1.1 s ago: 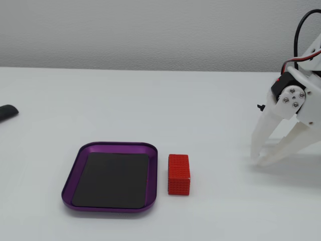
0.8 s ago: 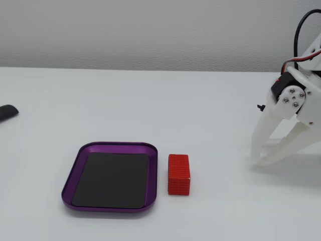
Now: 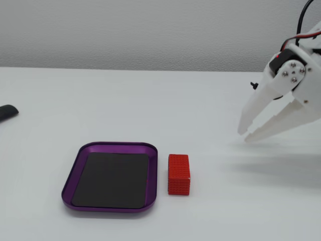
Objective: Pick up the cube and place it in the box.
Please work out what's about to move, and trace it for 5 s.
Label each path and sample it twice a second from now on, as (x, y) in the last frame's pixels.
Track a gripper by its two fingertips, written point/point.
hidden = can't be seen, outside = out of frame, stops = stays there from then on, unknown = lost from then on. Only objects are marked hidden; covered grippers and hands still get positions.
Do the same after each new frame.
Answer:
red block: (179, 174) (179, 174) (179, 174) (179, 174) (179, 174) (179, 174) (188, 174) (202, 171) (161, 134) (107, 118) (99, 147)
white robot gripper: (241, 133)/(246, 141) (217, 119)/(245, 125) (145, 131)/(202, 143) (153, 156)/(208, 167) (160, 161)/(214, 173) (159, 164)/(212, 174) (173, 168)/(209, 174) (190, 168)/(216, 171) (150, 127)/(177, 136) (98, 108)/(123, 122) (89, 141)/(113, 151)

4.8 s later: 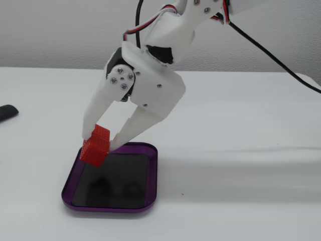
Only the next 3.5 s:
red block: (95, 146) (103, 150) (101, 170) stops
white robot gripper: (86, 139)/(110, 150) (94, 144)/(118, 153) (105, 104)/(142, 119) (192, 48)/(217, 85) (237, 62)/(261, 102) (251, 151)/(259, 158) (254, 156)/(261, 162) (254, 158)/(261, 164)

